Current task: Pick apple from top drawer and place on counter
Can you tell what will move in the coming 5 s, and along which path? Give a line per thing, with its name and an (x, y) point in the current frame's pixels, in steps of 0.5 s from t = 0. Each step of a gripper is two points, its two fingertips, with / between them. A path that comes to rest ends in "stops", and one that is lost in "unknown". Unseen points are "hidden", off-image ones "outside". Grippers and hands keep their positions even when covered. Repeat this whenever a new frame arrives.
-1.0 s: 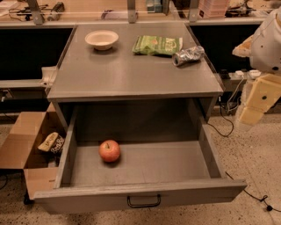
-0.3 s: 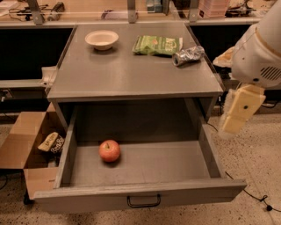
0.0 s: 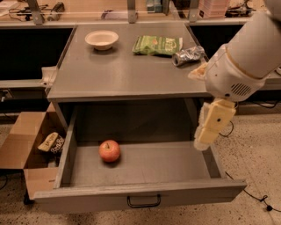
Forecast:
robot gripper: (199, 148)/(189, 76) (155, 161)/(155, 95) (140, 167)/(142, 104) (138, 169)/(141, 108) (136, 171)/(139, 116) (131, 171)/(135, 121) (123, 172)/(129, 124) (116, 173)/(122, 126) (108, 174)/(115, 128) (104, 166)/(109, 136) (104, 163)/(108, 139)

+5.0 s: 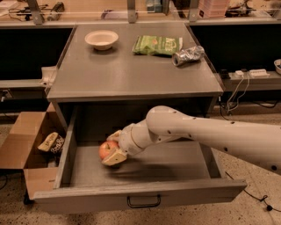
red apple: (110, 152) (121, 140) (141, 126) (143, 116) (146, 92) (151, 74) (156, 69) (156, 69) stops
robot gripper: (104, 163)/(108, 139) (115, 152)/(118, 127) (135, 138)/(138, 112) (136, 127)/(140, 103) (138, 103)/(144, 79) (142, 83)/(150, 62) (146, 74)/(155, 58) stops

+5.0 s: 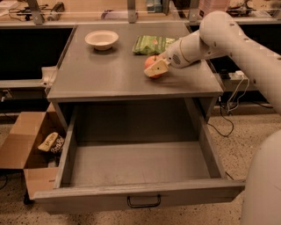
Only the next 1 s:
robot gripper: (145, 73)/(156, 57) (144, 73)/(158, 54) (142, 73)/(162, 45)

